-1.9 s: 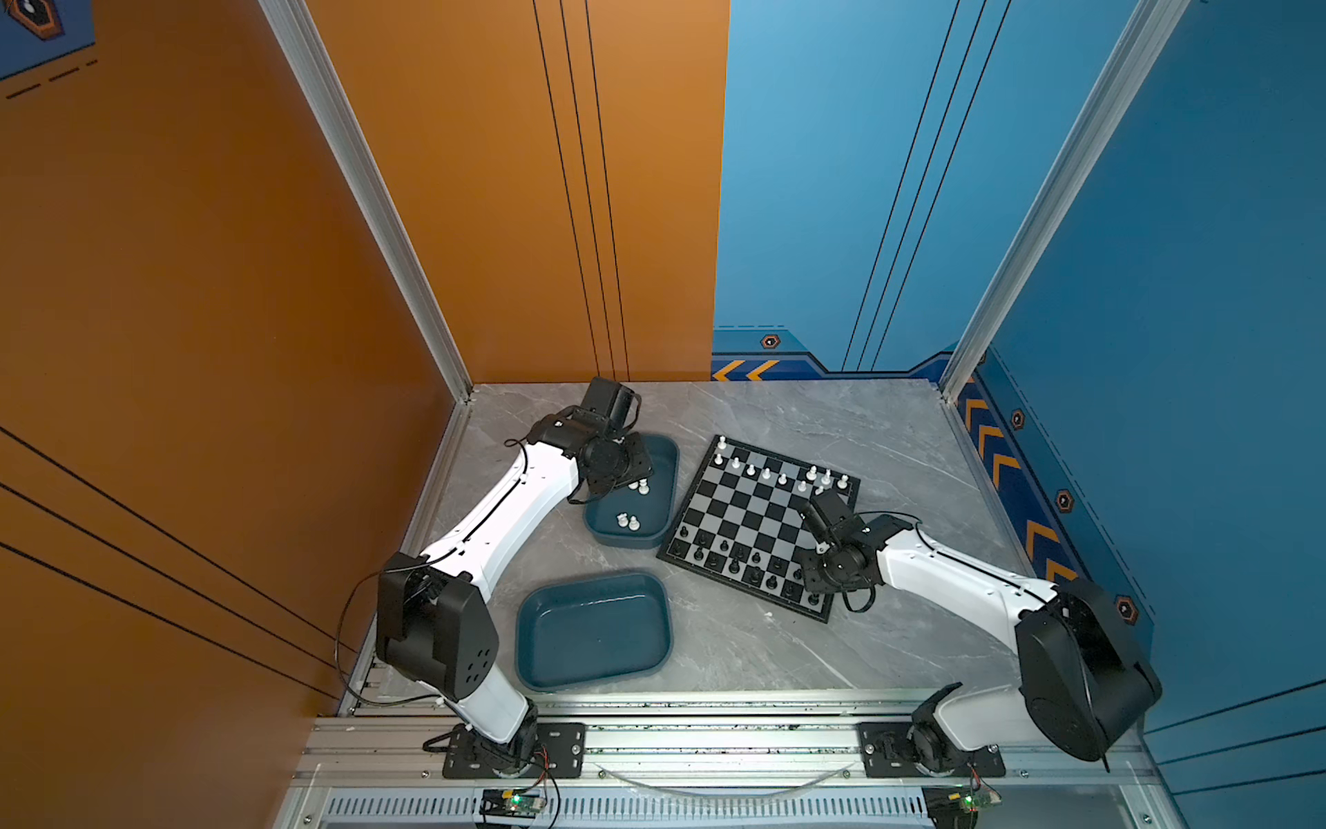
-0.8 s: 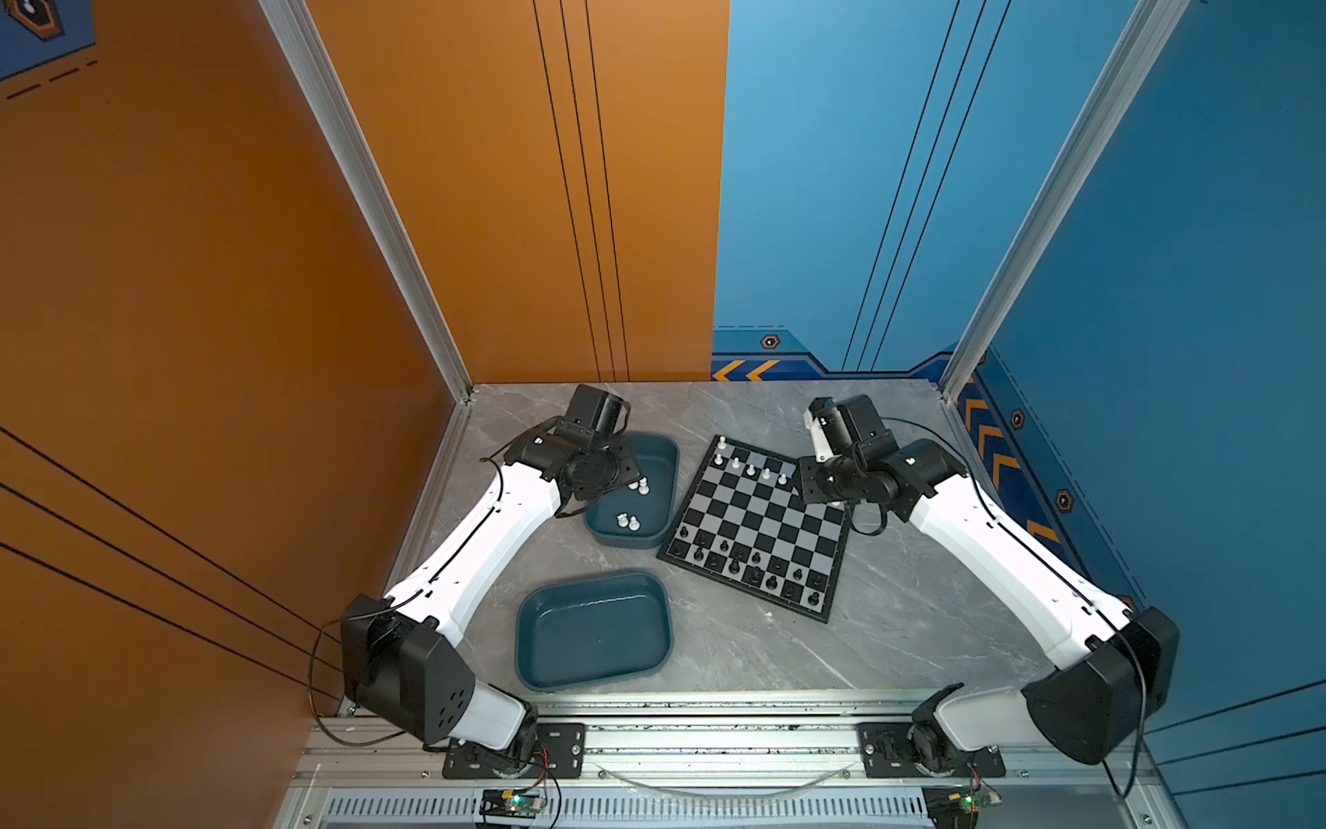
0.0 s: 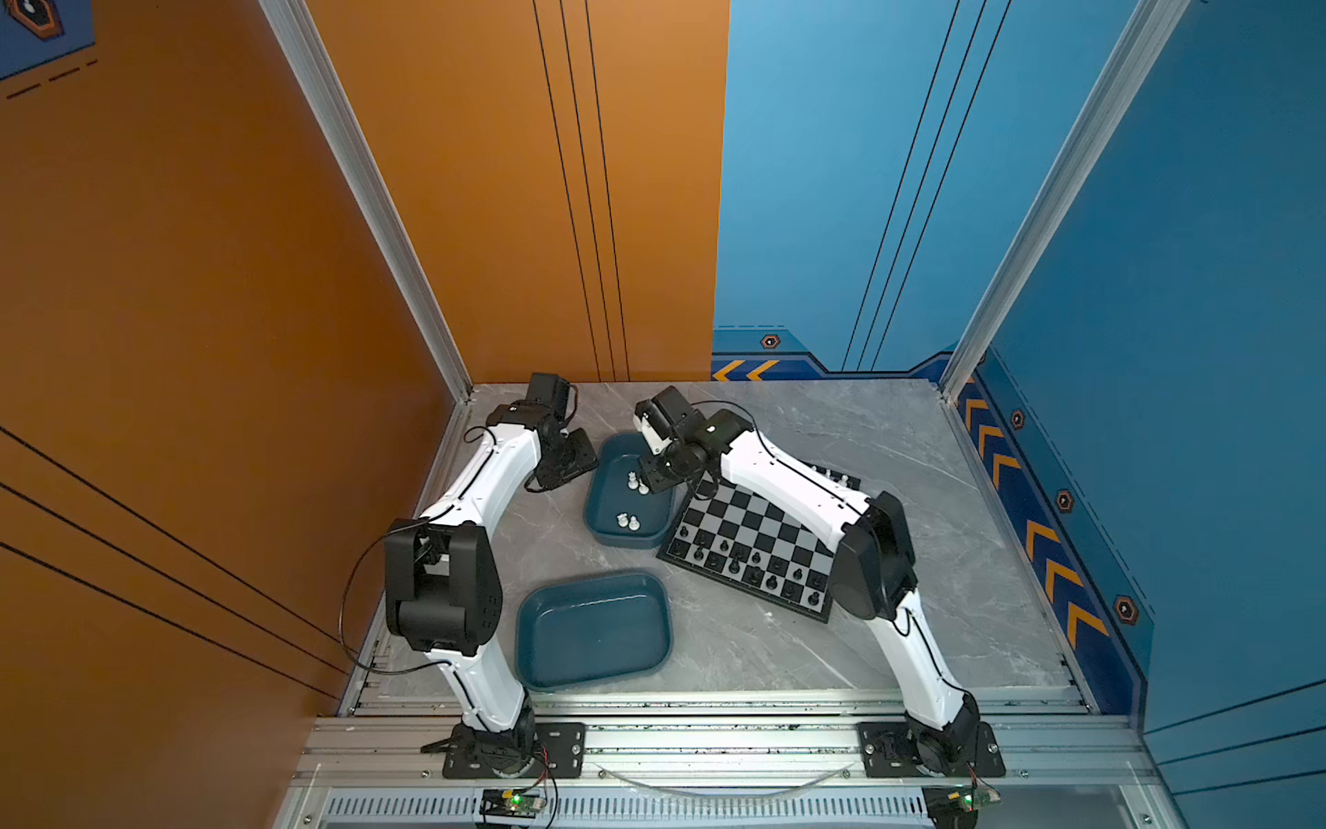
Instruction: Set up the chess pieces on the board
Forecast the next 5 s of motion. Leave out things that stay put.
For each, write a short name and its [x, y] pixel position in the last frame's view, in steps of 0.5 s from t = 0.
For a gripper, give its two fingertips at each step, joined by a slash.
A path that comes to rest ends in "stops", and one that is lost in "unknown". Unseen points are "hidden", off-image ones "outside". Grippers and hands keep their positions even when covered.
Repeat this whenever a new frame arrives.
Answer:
robot's left gripper: [571, 478]/[593, 465] [556, 473]/[578, 460] [547, 470]/[567, 457] [546, 470]/[566, 457] [543, 470]/[563, 457] [543, 470]/[563, 457] [542, 470]/[562, 457] [541, 470]/[561, 458] [542, 475]/[561, 462] [555, 474]/[575, 462] [589, 456]/[609, 446]
robot's right gripper: [643, 479]/[662, 471] [630, 489]/[648, 482] [639, 484]/[652, 479] [638, 483]/[650, 479] [638, 481]/[649, 477] [637, 477]/[644, 474] [638, 476]/[643, 475] [644, 471]/[649, 470] [658, 426]/[663, 426] [704, 414]/[709, 414] [773, 424]/[778, 425]

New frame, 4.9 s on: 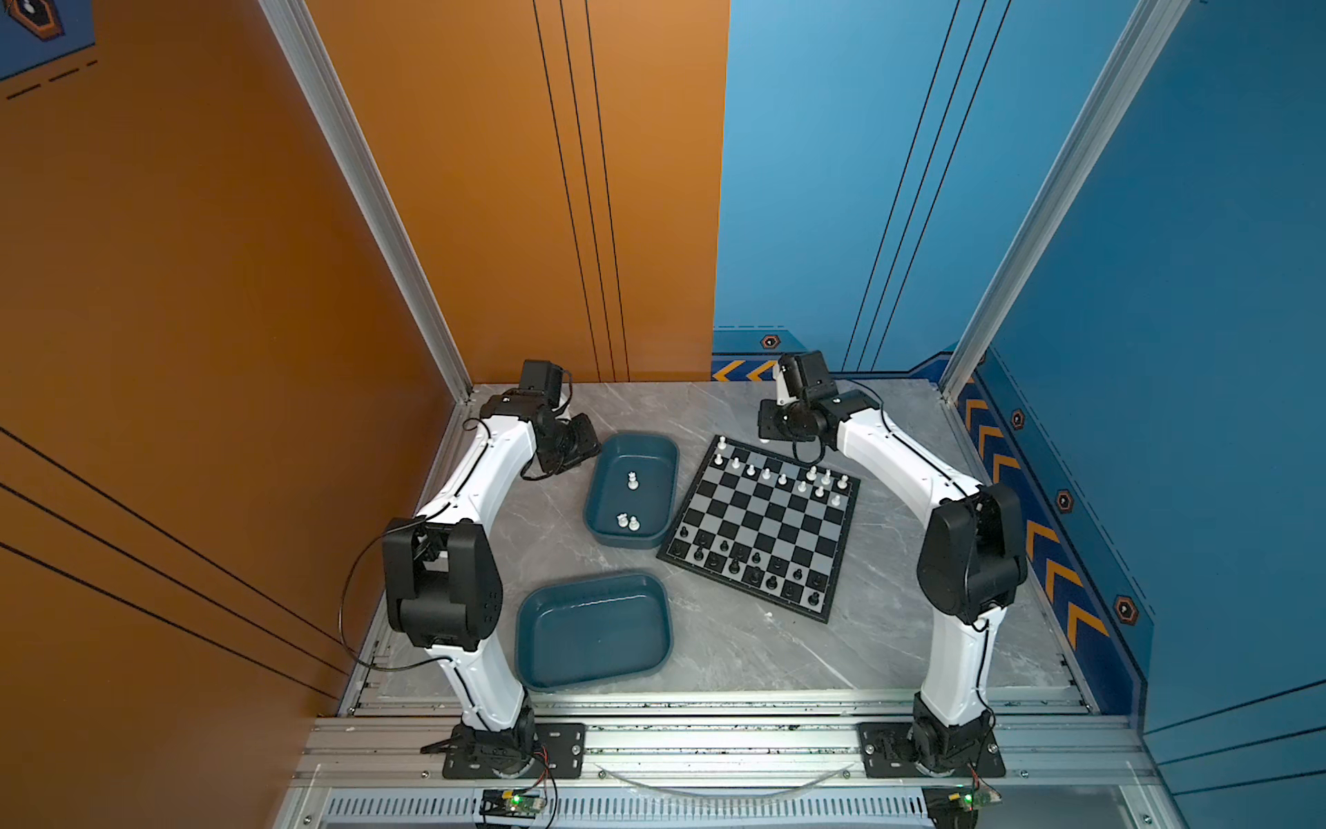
robot's left gripper: [583, 460]/[603, 450] [609, 446]/[629, 437] [613, 440]/[634, 431] [616, 440]/[637, 431] [618, 440]/[638, 431] [617, 441]/[637, 432] [615, 444]/[635, 435] [614, 443]/[635, 435] [618, 455]/[640, 449] [627, 482]/[642, 480] [626, 473]/[640, 472]
robot's right gripper: [762, 423]/[767, 423] [791, 442]/[796, 443] [790, 448]/[795, 449] [791, 452]/[796, 453] [790, 453]/[795, 454] [787, 455]/[792, 456] [781, 463]/[797, 466] [777, 442]/[801, 447] [767, 392]/[816, 396] [773, 397]/[826, 399] [785, 407]/[838, 410]

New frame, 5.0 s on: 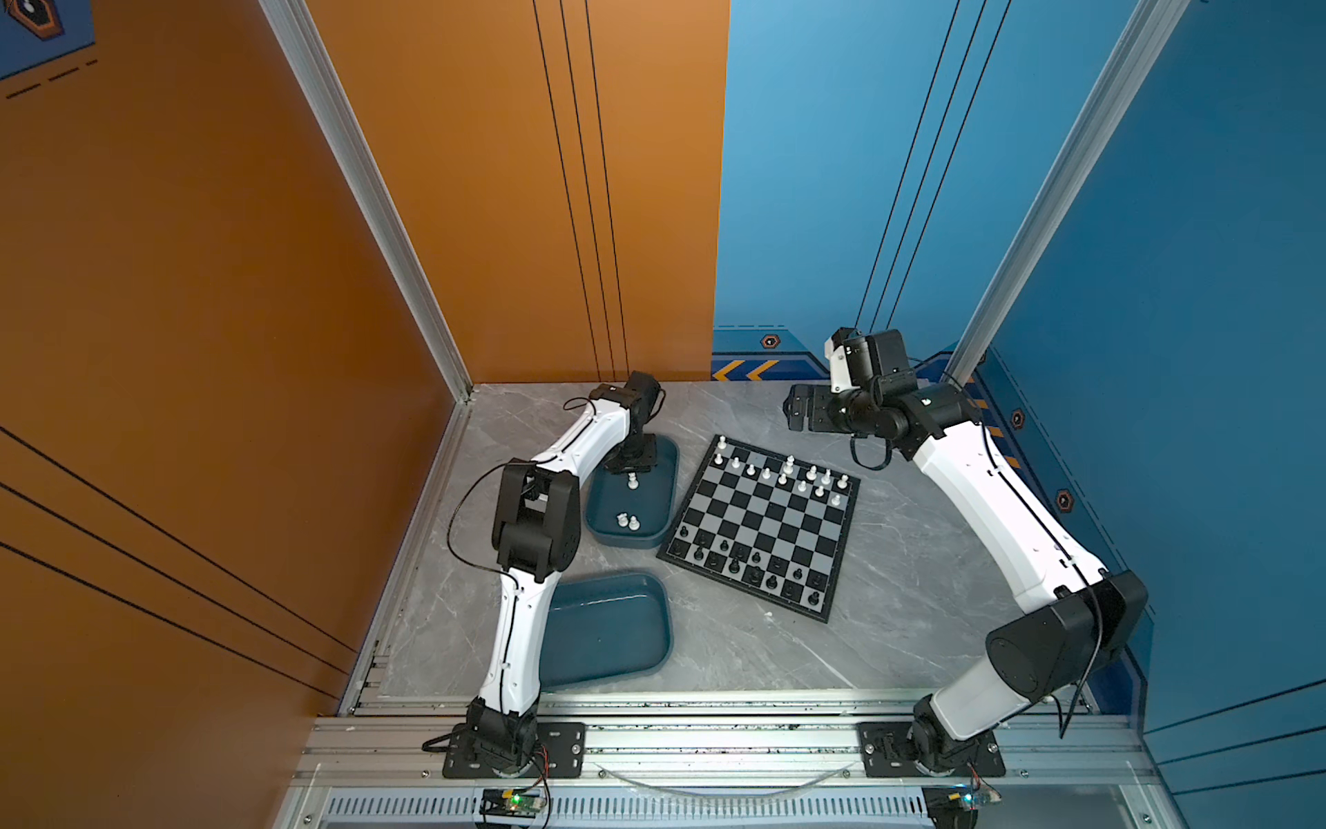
robot's left gripper: [626, 473]/[640, 472] [628, 476]/[636, 476] [631, 475]/[634, 475] [656, 453]/[659, 453] [725, 434]/[729, 434] [763, 438]/[767, 438] [775, 447]/[779, 447] [773, 459]/[777, 459] stops
robot's right gripper: [785, 407]/[838, 410] [792, 404]/[846, 408] [794, 408]/[848, 412] [798, 411]/[853, 415] [823, 421]/[879, 427] [847, 421]/[904, 431] [857, 425]/[916, 436] [867, 428]/[927, 440] [872, 430]/[932, 443] [872, 435]/[932, 449] [871, 441]/[930, 454]

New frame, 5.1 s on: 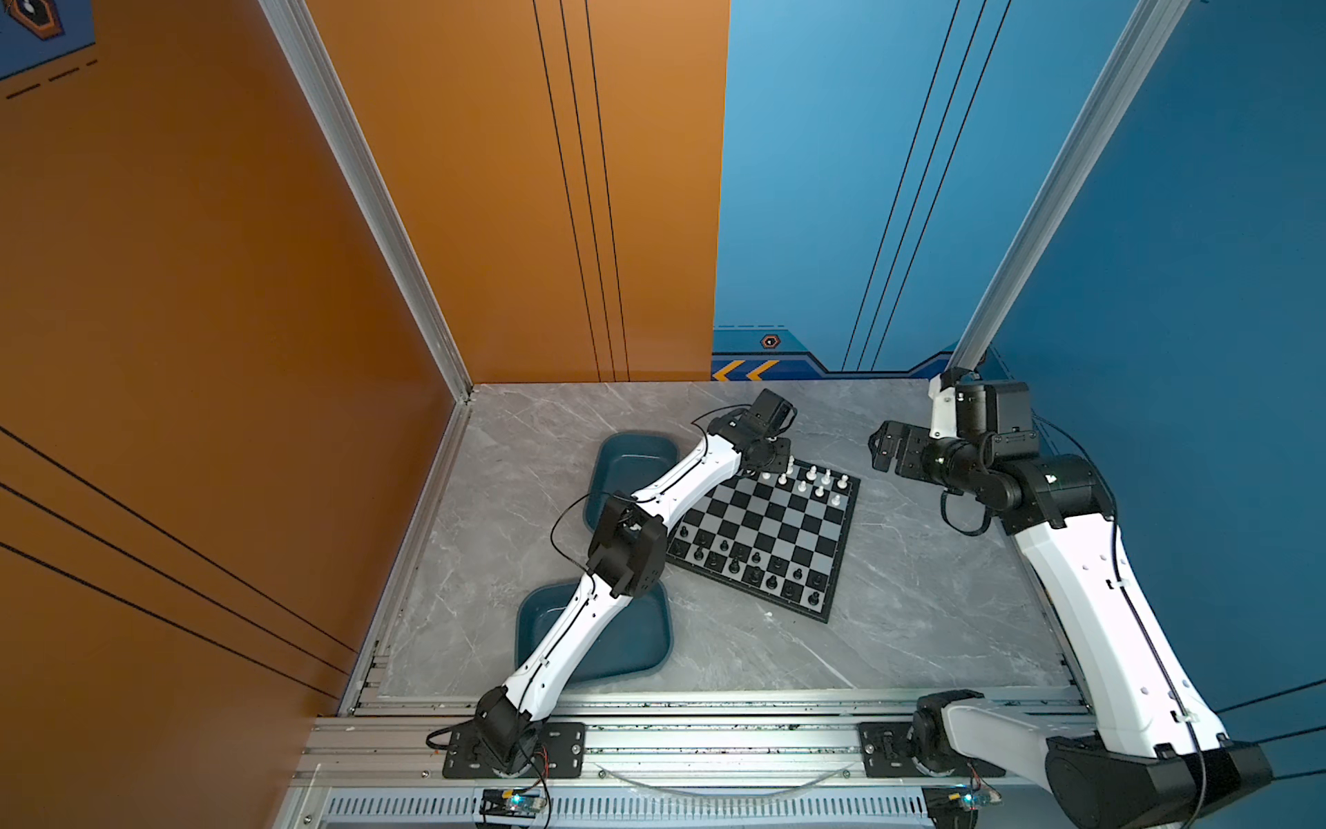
robot's left gripper: [768, 459]/[783, 461] [766, 455]/[784, 457] [734, 394]/[752, 394] [735, 433]/[747, 433] [754, 441]/[756, 441] [758, 451]/[758, 451] [764, 455]/[764, 455] stops
robot's right gripper: [871, 441]/[930, 455] [872, 442]/[931, 456] [868, 429]/[923, 445] [847, 417]/[902, 433] [852, 418]/[908, 433] [862, 419]/[919, 436] [866, 421]/[922, 438] [866, 423]/[922, 440] stops

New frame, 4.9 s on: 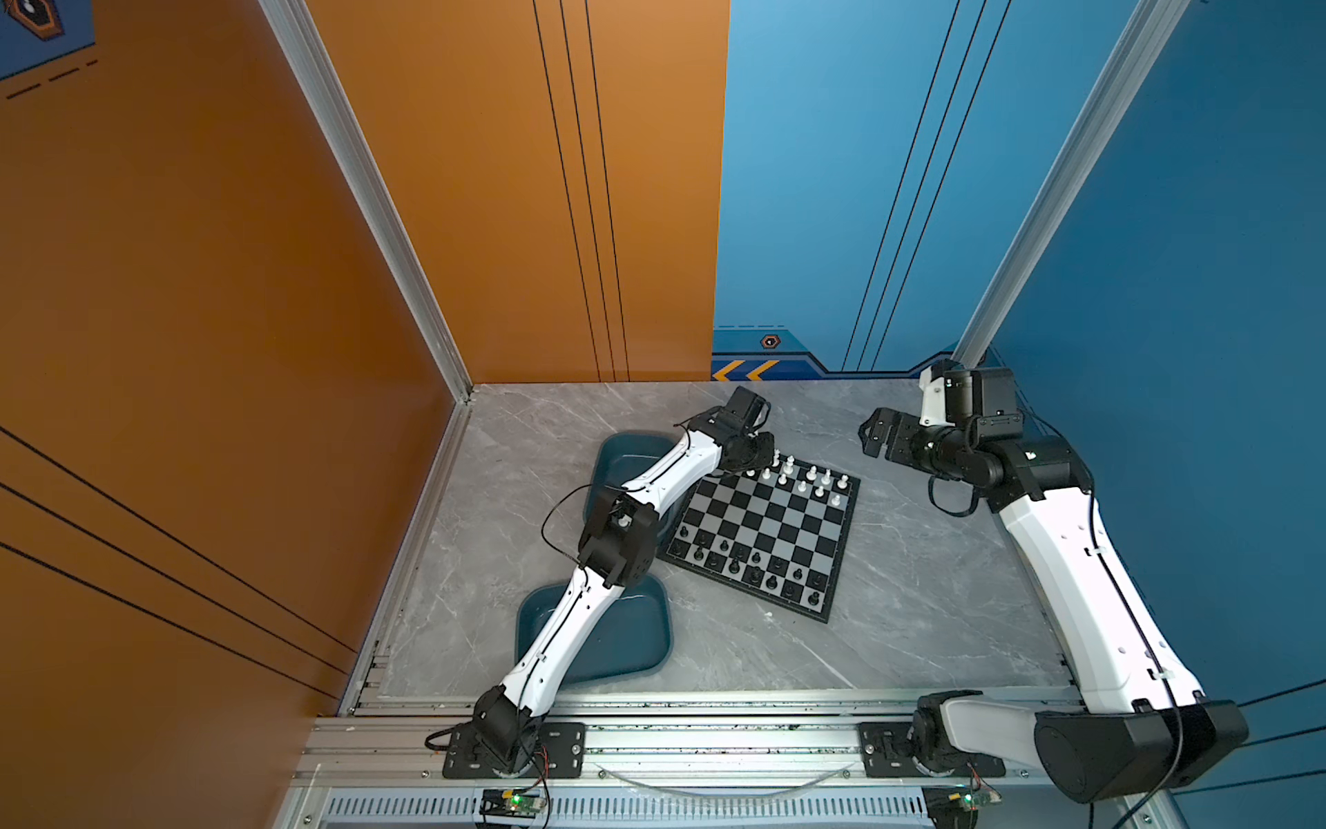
robot's left gripper: [769, 461]/[769, 461] [768, 461]/[768, 461] [772, 461]/[772, 461] [768, 457]/[768, 457] [753, 443]/[754, 443] [720, 380]/[726, 379] [611, 499]/[624, 496] [618, 525]/[629, 524] stops
robot's right gripper: [861, 430]/[916, 447] [860, 430]/[915, 447] [860, 430]/[915, 447] [860, 430]/[915, 447] [847, 429]/[900, 446] [817, 415]/[867, 429] [763, 409]/[811, 418] [747, 414]/[795, 420] [754, 408]/[803, 415] stops

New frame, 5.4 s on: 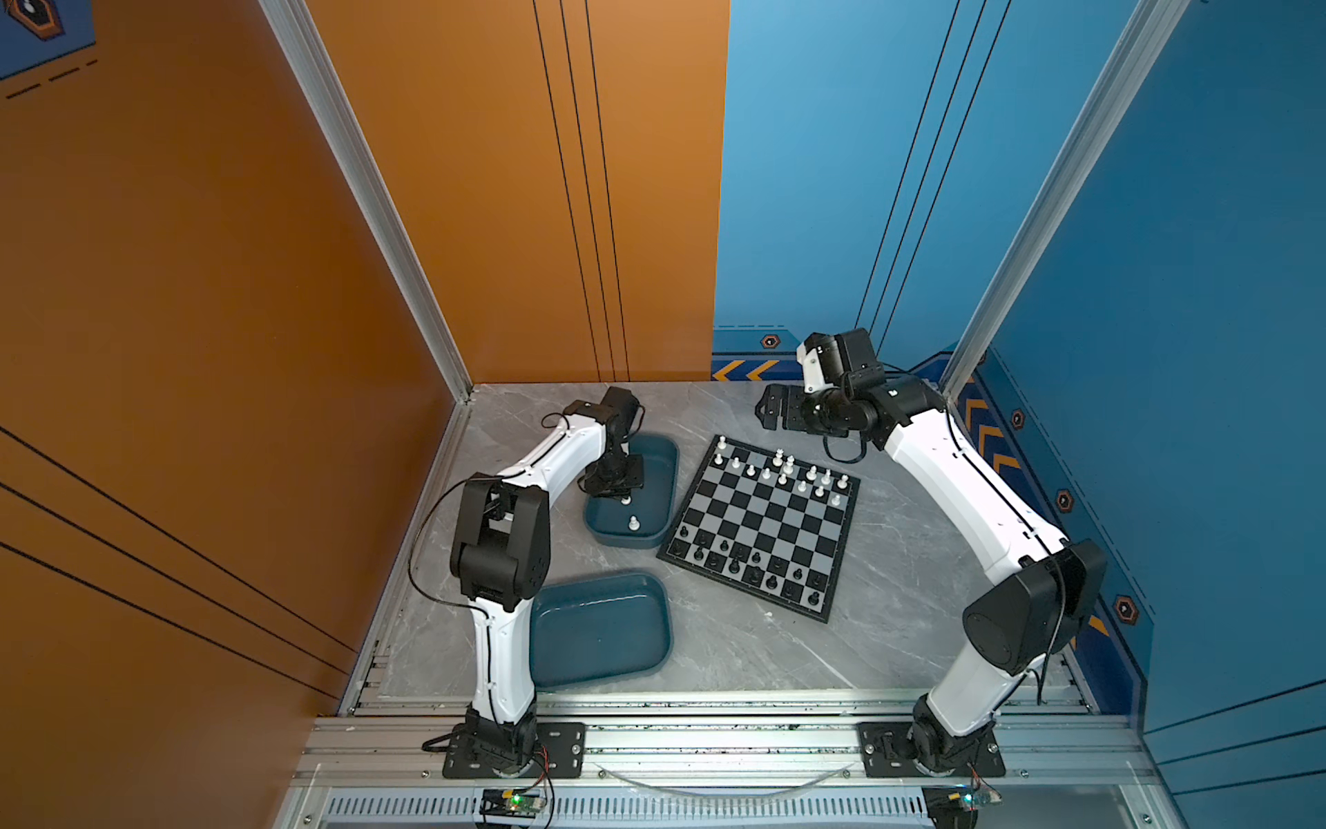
robot's left gripper: [624, 497]/[626, 497] [664, 429]/[666, 429] [734, 452]/[736, 452] [749, 444]/[751, 444] [741, 446]/[743, 446] stops
robot's right gripper: [757, 410]/[807, 417] [775, 414]/[825, 421] [817, 420]/[870, 432] [847, 430]/[901, 446] stops

